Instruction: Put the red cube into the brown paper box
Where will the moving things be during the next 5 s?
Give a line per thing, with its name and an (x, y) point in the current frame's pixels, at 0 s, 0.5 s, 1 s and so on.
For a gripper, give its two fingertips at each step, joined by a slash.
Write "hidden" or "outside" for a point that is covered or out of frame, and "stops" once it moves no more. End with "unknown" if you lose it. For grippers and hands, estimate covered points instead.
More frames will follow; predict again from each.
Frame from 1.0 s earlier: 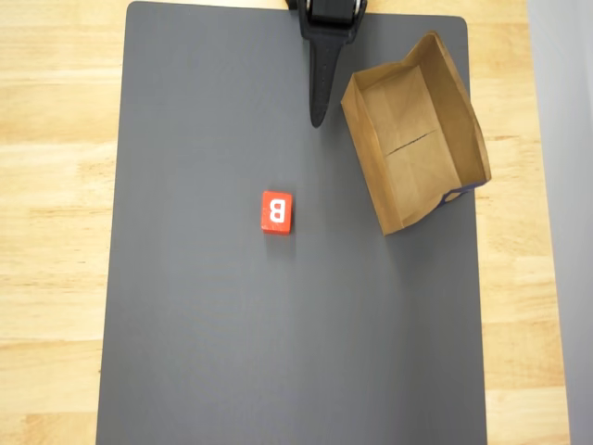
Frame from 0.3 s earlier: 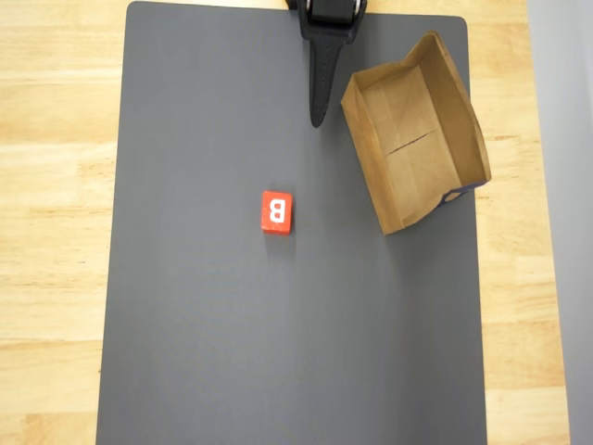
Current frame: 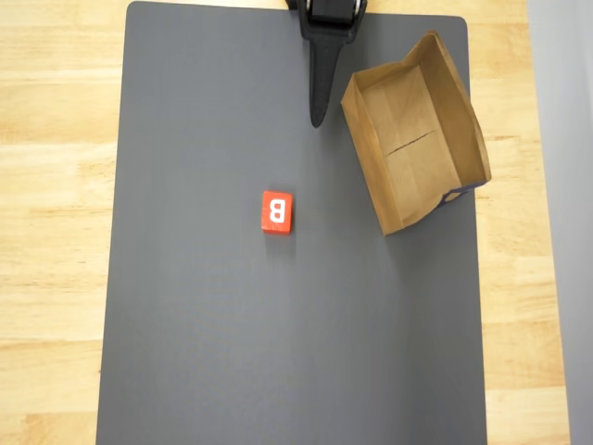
black robot gripper: (316, 126)/(316, 123) (316, 126)/(316, 123) (316, 126)/(316, 123) (316, 126)/(316, 123) (316, 126)/(316, 123) (316, 126)/(316, 123) (313, 129)/(313, 126) (300, 142)/(300, 139) (286, 156)/(287, 152) (253, 197)/(255, 189) (260, 233)/(266, 201)

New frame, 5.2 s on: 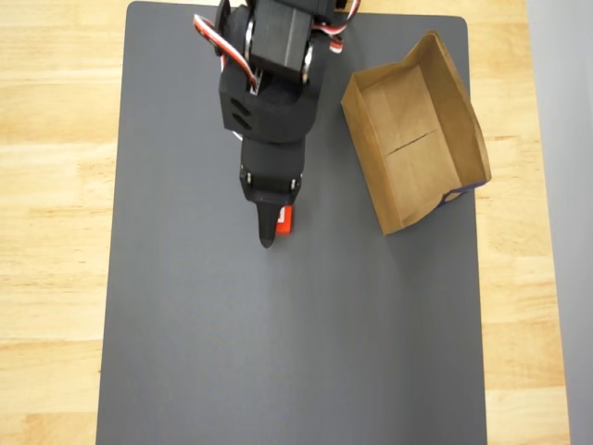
red cube: (277, 213) hidden hidden hidden (347, 166) (413, 121) (439, 162) (461, 185) (466, 183) stops
brown paper box: (416, 134) (416, 134) (416, 134) (416, 134) (416, 134) (416, 134) (420, 143) (427, 151) stops
black robot gripper: (267, 246)/(273, 203) (272, 240)/(277, 198) (276, 234)/(280, 196) (298, 225)/(295, 186) (356, 195)/(336, 153) (430, 143)/(395, 112) (447, 146)/(399, 121) (410, 147)/(384, 137) (331, 148)/(328, 146) (304, 140)/(303, 137) (312, 130)/(312, 127)

